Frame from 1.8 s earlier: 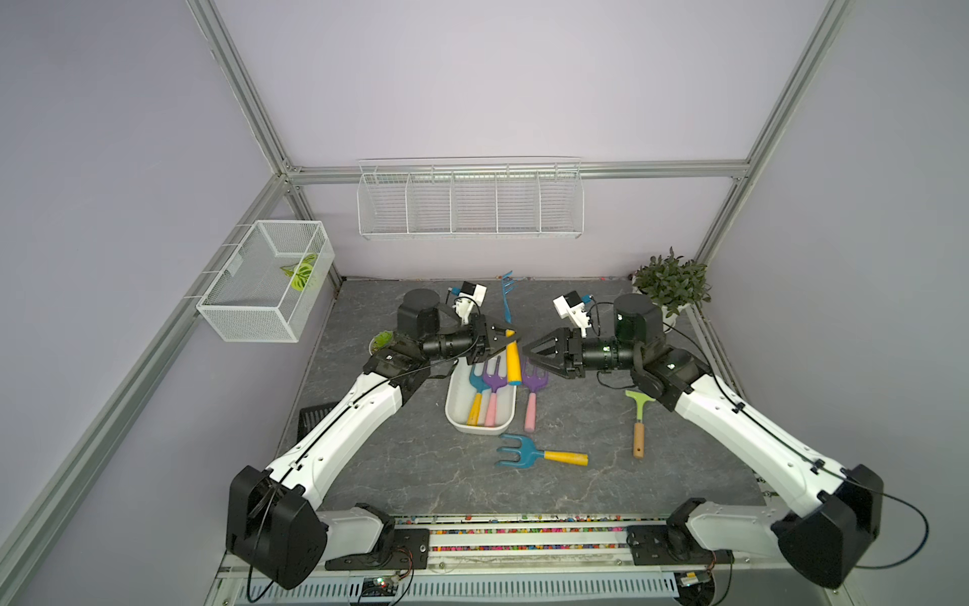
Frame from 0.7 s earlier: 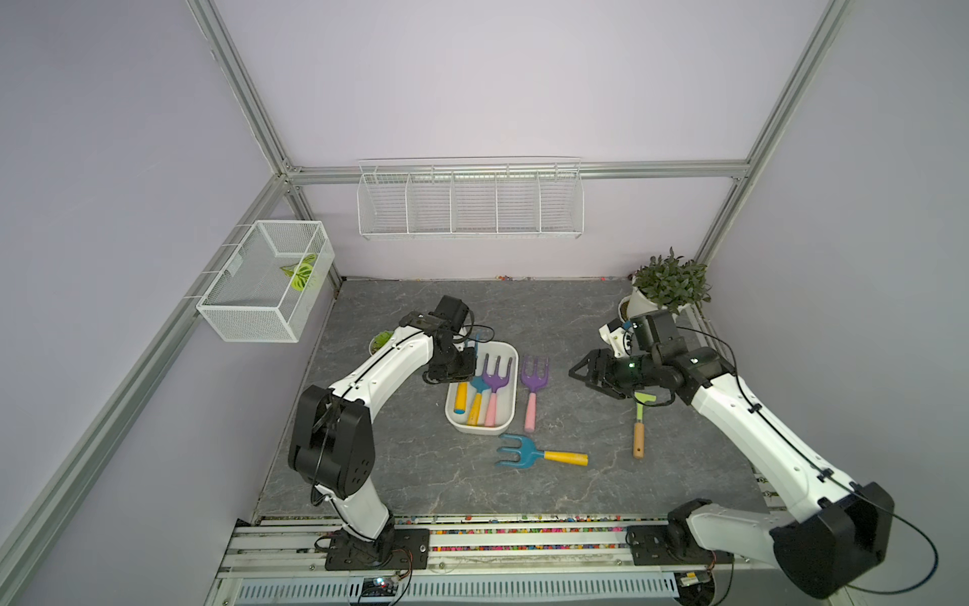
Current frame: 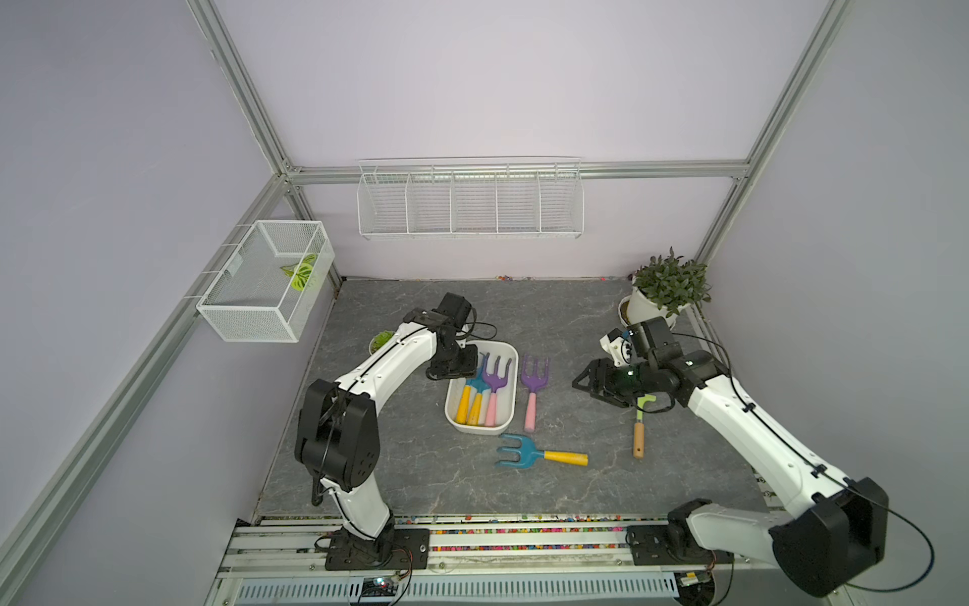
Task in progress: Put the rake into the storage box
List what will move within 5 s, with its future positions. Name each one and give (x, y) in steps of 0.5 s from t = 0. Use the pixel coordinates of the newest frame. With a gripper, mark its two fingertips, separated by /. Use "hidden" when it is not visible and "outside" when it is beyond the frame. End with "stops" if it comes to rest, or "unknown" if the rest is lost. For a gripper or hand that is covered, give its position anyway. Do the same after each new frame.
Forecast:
purple rake with pink handle: (533, 394) (533, 394) (533, 394) (533, 394) (533, 394) (534, 394) (550, 391) (577, 381) (581, 365) (566, 339) (555, 318)
left gripper: (475, 376)/(454, 377) (481, 365)/(464, 362) (478, 370)/(465, 363) (470, 383)/(462, 371) (464, 392)/(458, 377) (461, 391)/(457, 376) (463, 387)/(460, 374) (475, 378)/(476, 363) (495, 367)/(497, 350) (516, 363)/(521, 346) (534, 357)/(539, 339)
right gripper: (572, 383)/(589, 392) (587, 392)/(605, 400) (573, 395)/(593, 401) (546, 394)/(566, 399) (525, 395)/(545, 397) (527, 397)/(541, 398) (544, 396)/(556, 396) (572, 387)/(582, 389) (575, 373)/(583, 376) (559, 344)/(565, 350) (548, 322)/(553, 328)

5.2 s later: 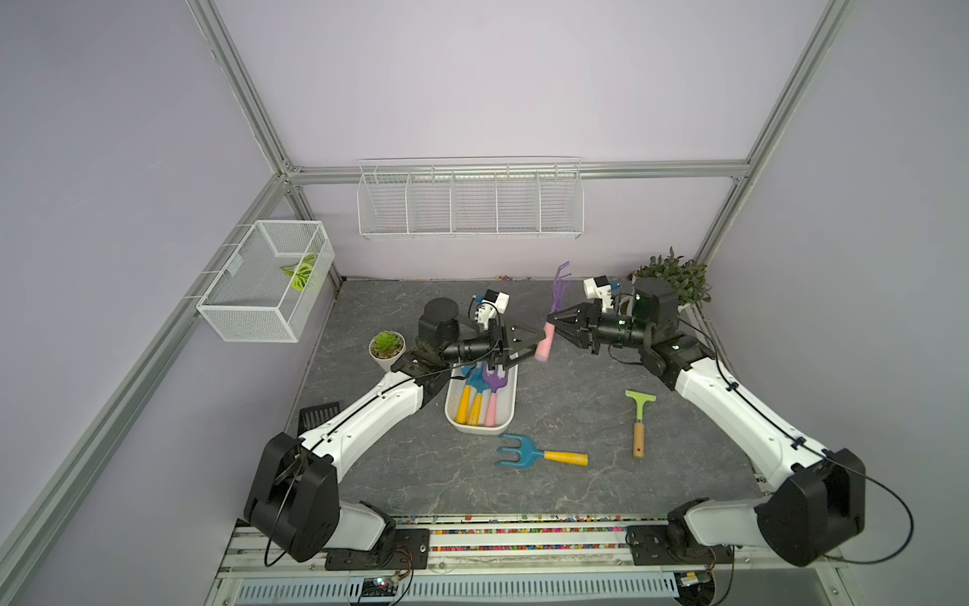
purple rake with pink handle: (553, 314) (551, 315) (553, 315) (527, 329) (504, 345) (490, 372) (487, 379) (486, 388) stops
left gripper: (539, 353)/(544, 335) (550, 347)/(553, 336) (553, 345)/(553, 339) (531, 355)/(530, 349) (510, 367)/(507, 362) (492, 392)/(483, 392) (489, 395)/(477, 395) (488, 392)/(470, 390) (475, 386)/(464, 376) (463, 390)/(459, 374) (458, 387)/(457, 371)
right gripper: (547, 317)/(551, 323) (545, 318)/(551, 324) (548, 317)/(556, 335) (563, 323)/(571, 342) (575, 331)/(582, 351) (571, 342)/(580, 361) (574, 351)/(584, 370) (569, 381)/(583, 394) (545, 432)/(563, 437) (536, 452)/(549, 469) (533, 453)/(544, 468)

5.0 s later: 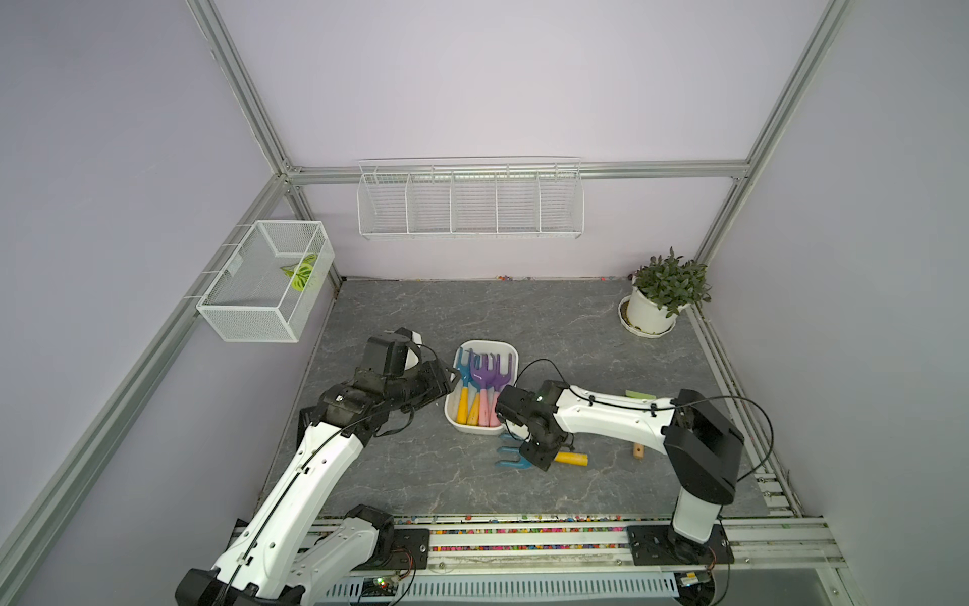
blue rake with yellow handle: (542, 454) (542, 456) (544, 459) (557, 459) (571, 424) (552, 388) (517, 365) (500, 362) (497, 377) (497, 389) (497, 389)
left gripper: (457, 386)/(457, 371) (459, 383)/(459, 370) (459, 383)/(459, 370) (461, 381)/(460, 366) (475, 374)/(478, 356) (482, 375)/(486, 356) (471, 379)/(474, 358) (468, 381)/(470, 360) (468, 382)/(470, 362) (470, 379)/(473, 360) (480, 386)/(484, 370)
right gripper: (533, 453)/(544, 468) (536, 456)/(542, 467) (539, 458)/(542, 467) (555, 459)/(557, 468) (567, 424)/(574, 432) (546, 387)/(556, 394) (512, 361)/(522, 368) (496, 357)/(505, 364) (493, 368)/(505, 376) (493, 361)/(514, 373) (533, 367)/(551, 376)

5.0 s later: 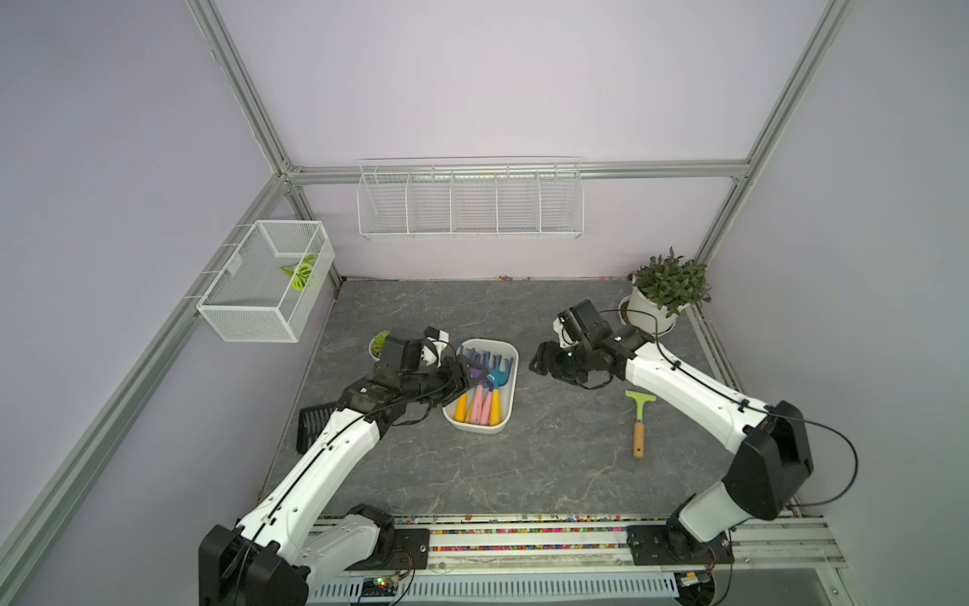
green rake with wooden handle: (639, 423) (639, 423) (639, 423) (639, 423) (638, 422) (631, 412) (607, 372) (572, 342) (548, 317) (535, 320) (529, 327)
left gripper: (478, 386)/(483, 370) (496, 387)/(503, 373) (513, 388)/(524, 376) (510, 391)/(522, 378) (509, 392)/(521, 379) (510, 390)/(522, 376) (517, 378)/(529, 364) (527, 371)/(536, 357) (536, 365)/(544, 351) (538, 364)/(537, 352) (533, 367)/(530, 358)
right gripper: (530, 365)/(548, 374) (578, 392)/(599, 403) (625, 420)/(650, 432) (624, 423)/(648, 433) (627, 425)/(644, 431) (623, 416)/(635, 421) (598, 377)/(607, 381) (564, 347)/(571, 353) (539, 324)/(545, 330) (529, 324)/(535, 332) (535, 325)/(543, 344)

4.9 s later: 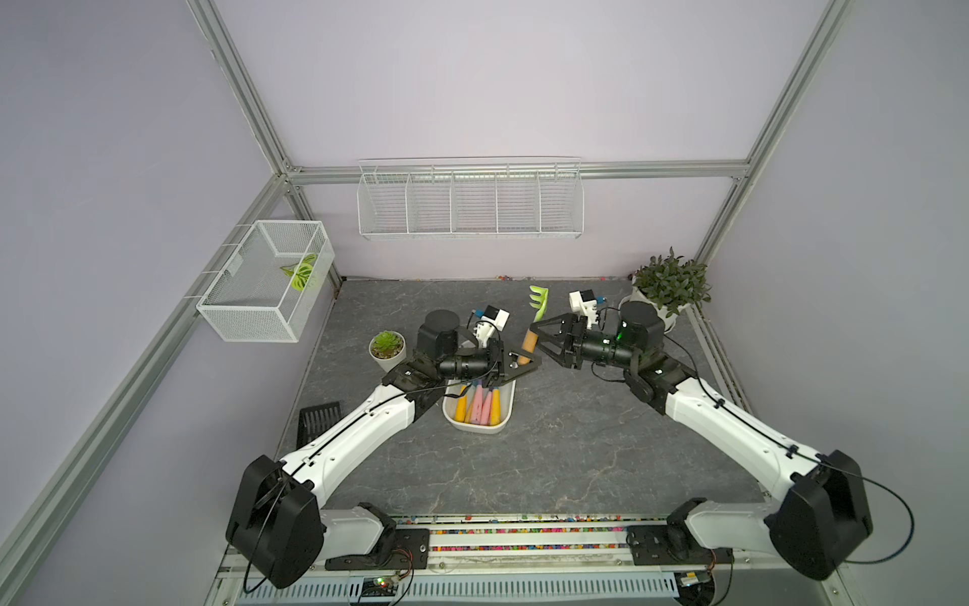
green rake with wooden handle: (535, 324) (492, 347) (486, 379) (491, 388) stops
left gripper: (538, 365)/(535, 356) (501, 377)/(498, 370) (488, 403)/(478, 403) (503, 405)/(474, 405) (501, 368)/(481, 368) (462, 343)/(437, 342) (424, 359)/(384, 365) (397, 369)/(345, 381) (399, 365)/(344, 376) stops
right gripper: (530, 326)/(538, 345) (568, 320)/(577, 336) (583, 336)/(594, 355) (583, 338)/(594, 356) (586, 336)/(600, 355) (619, 331)/(641, 350) (629, 356)/(670, 367) (635, 373)/(689, 377) (632, 367)/(684, 371) stops

